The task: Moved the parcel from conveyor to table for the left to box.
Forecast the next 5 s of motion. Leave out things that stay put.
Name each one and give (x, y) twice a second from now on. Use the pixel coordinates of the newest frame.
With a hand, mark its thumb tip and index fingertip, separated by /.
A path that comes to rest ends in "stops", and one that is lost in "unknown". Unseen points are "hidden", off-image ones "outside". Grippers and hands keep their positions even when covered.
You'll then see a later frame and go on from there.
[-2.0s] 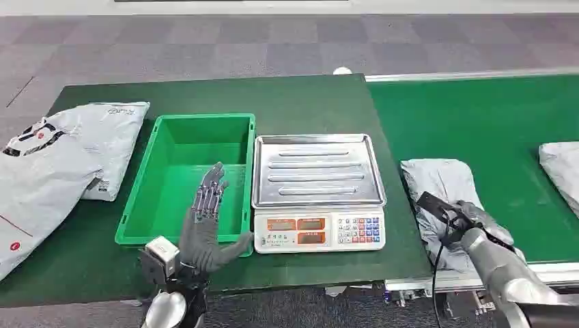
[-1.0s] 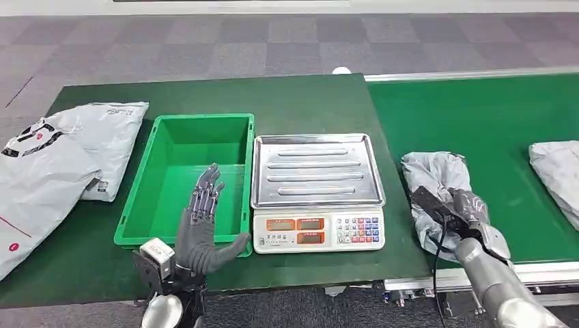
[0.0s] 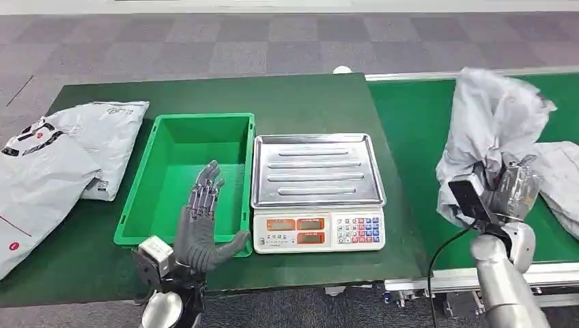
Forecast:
crumpled grey parcel with red print: (490, 145) (407, 91) (369, 147) (344, 172) (342, 170) (340, 168) (338, 172) stops
grey parcel with red print: (569, 189) (557, 188) (558, 191) (553, 191) (549, 192) (545, 192) (541, 192) (536, 193) (531, 193) (527, 193) (523, 193)
left robot hand: (247, 233)/(215, 161) (246, 222)/(215, 150) (246, 221)/(215, 151) (249, 222)/(219, 153) (249, 221)/(219, 153) (250, 221)/(220, 153) (252, 220)/(223, 153) (252, 215)/(223, 150) (265, 196)/(238, 133) (274, 187)/(248, 126) (309, 185)/(292, 121)
right robot hand: (481, 167)/(505, 159) (407, 125)/(429, 102) (373, 150)/(384, 133) (357, 165)/(364, 154) (353, 166)/(355, 148) (347, 168)/(345, 143) (338, 173)/(331, 140) (365, 169)/(359, 123) (469, 147)/(483, 122) (522, 140)/(546, 126) (499, 138)/(520, 129)

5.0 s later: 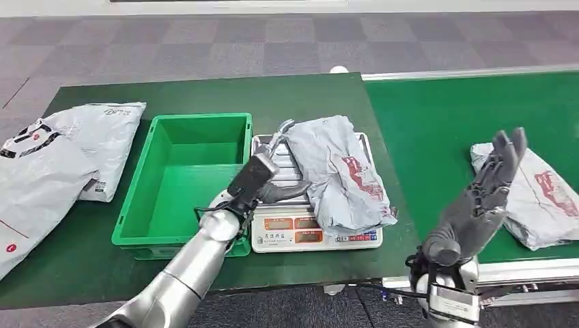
crumpled grey parcel with red print: (338, 174) (338, 174) (335, 172) (321, 169) (315, 164) (310, 139) (263, 117) (219, 130) (215, 147) (212, 164) (215, 171)
grey parcel with red print: (523, 193) (520, 194) (518, 194) (515, 194) (512, 195) (509, 196) (504, 197) (499, 197) (492, 197) (486, 198) (482, 198)
left robot hand: (309, 185)/(292, 121) (333, 192)/(340, 157) (330, 200)/(342, 169) (318, 201)/(323, 180) (311, 193)/(311, 176) (298, 168)/(286, 150) (259, 148)/(237, 131) (218, 150)/(195, 133) (207, 157)/(181, 132) (196, 163)/(166, 130) (187, 155)/(128, 124)
right robot hand: (499, 138)/(520, 129) (448, 116)/(462, 106) (450, 110)/(466, 99) (454, 108)/(469, 97) (455, 105)/(471, 93) (458, 105)/(473, 93) (458, 116)/(471, 105) (458, 129)/(470, 118) (453, 129)/(463, 118) (449, 130)/(456, 119) (455, 130)/(464, 119)

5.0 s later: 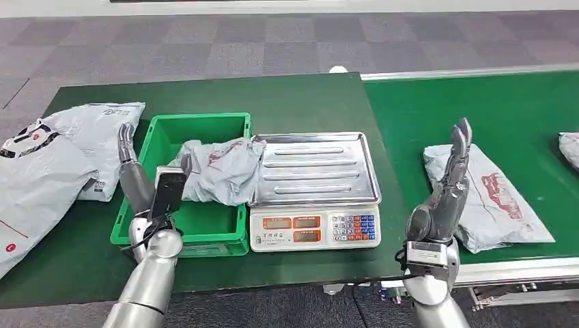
grey parcel with red print: (482, 198) (477, 198) (472, 198) (468, 199) (465, 199) (461, 199) (460, 199) (464, 198) (464, 199) (439, 149) (409, 98)
white parcel with bright red logo: (578, 181) (578, 181) (578, 182) (578, 182) (578, 183) (578, 183) (578, 184) (577, 184) (573, 184) (571, 184) (565, 185)
left robot hand: (187, 155)/(128, 124) (138, 170)/(90, 140) (165, 172)/(131, 131) (187, 174)/(152, 128) (204, 176)/(159, 129) (221, 178)/(166, 130) (223, 178)/(170, 131) (224, 179)/(172, 133) (224, 179)/(173, 133) (218, 183)/(161, 138) (209, 189)/(148, 144)
right robot hand: (455, 130)/(464, 119) (468, 182)/(527, 132) (477, 154)/(530, 126) (470, 158)/(518, 141) (452, 184)/(497, 171) (434, 209)/(476, 200) (442, 206)/(474, 197) (448, 205)/(472, 197) (450, 205)/(471, 198) (461, 134)/(484, 128) (467, 115)/(494, 98)

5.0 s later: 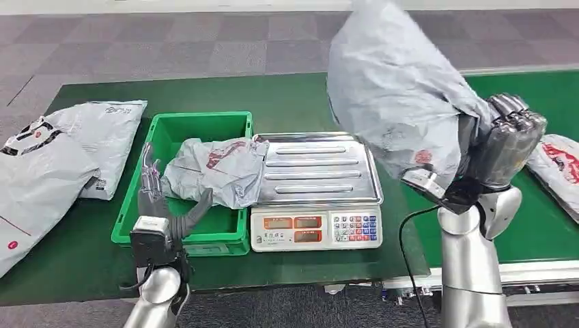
grey parcel with red print: (405, 95) (422, 118) (369, 118) (342, 142) (331, 154) (324, 162) (323, 167) stops
white parcel with bright red logo: (565, 185) (560, 185) (556, 186) (551, 186) (546, 186) (541, 186) (538, 186) (533, 187) (529, 187) (526, 187) (523, 188)
left robot hand: (210, 189)/(148, 144) (201, 190)/(138, 143) (196, 188)/(132, 142) (198, 180)/(135, 134) (199, 173)/(137, 127) (200, 175)/(139, 127) (201, 177)/(140, 129) (201, 182)/(142, 134) (218, 181)/(165, 131) (251, 176)/(207, 121) (284, 171)/(250, 110)
right robot hand: (467, 116)/(494, 99) (446, 94)/(469, 84) (376, 89)/(395, 78) (331, 137)/(345, 121) (308, 168)/(322, 149) (303, 174)/(313, 151) (315, 172)/(312, 132) (393, 159)/(396, 131) (440, 155)/(464, 132) (421, 165)/(469, 125) (403, 175)/(475, 117)

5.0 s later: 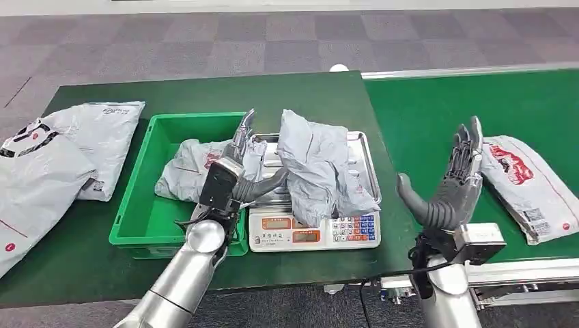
crumpled grey parcel with red print: (214, 173) (214, 173) (214, 173) (214, 173) (211, 174) (195, 174) (122, 176) (103, 182) (103, 184) stops
grey parcel with red print: (324, 170) (324, 170) (326, 170) (320, 171) (291, 171) (236, 162) (163, 141) (145, 135) (156, 142) (170, 151) (181, 158)
white parcel with bright red logo: (523, 188) (519, 188) (516, 189) (512, 189) (507, 190) (501, 190) (496, 190) (491, 190) (485, 191) (479, 191) (474, 191)
left robot hand: (286, 170)/(252, 110) (312, 184)/(322, 150) (321, 200)/(339, 170) (315, 204)/(328, 177) (286, 188)/(273, 159) (224, 168)/(194, 136) (149, 142)/(104, 118) (128, 135)/(79, 113) (145, 143)/(106, 121) (169, 153)/(143, 130) (186, 159)/(166, 133)
right robot hand: (402, 176)/(475, 117) (399, 167)/(479, 111) (397, 167)/(477, 111) (394, 168)/(472, 112) (399, 163)/(477, 111) (402, 165)/(481, 115) (401, 168)/(481, 117) (401, 169)/(480, 118) (399, 168)/(476, 115) (396, 167)/(471, 112) (393, 166)/(466, 110)

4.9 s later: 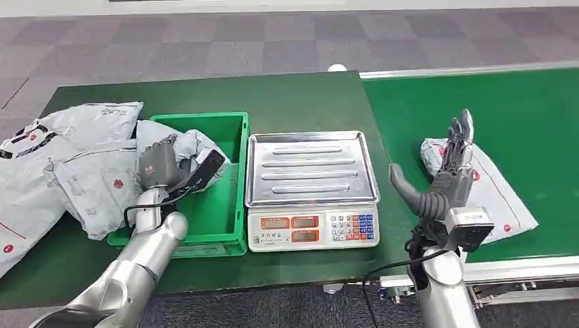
grey parcel with red print: (181, 158) (182, 160) (185, 172) (187, 180) (187, 180) (187, 180) (186, 181) (183, 183) (183, 183) (186, 182) (187, 181)
white parcel with bright red logo: (475, 191) (470, 191) (466, 192) (461, 192) (455, 193) (450, 193) (440, 191) (417, 185) (415, 179) (452, 132) (498, 107)
left robot hand: (187, 161)/(173, 137) (180, 149)/(137, 120) (175, 140)/(129, 111) (190, 148)/(150, 111) (216, 166)/(178, 115) (241, 185)/(207, 119) (255, 198)/(223, 127) (256, 202)/(223, 133) (246, 206)/(210, 138) (239, 203)/(200, 137) (238, 198)/(199, 132)
right robot hand: (394, 166)/(467, 110) (392, 167)/(465, 113) (390, 170)/(457, 121) (406, 183)/(462, 143) (435, 202)/(479, 172) (464, 221)/(497, 202) (462, 227)/(486, 215) (433, 221)/(451, 209) (421, 215)/(436, 202) (492, 179)/(514, 157) (554, 183)/(578, 177)

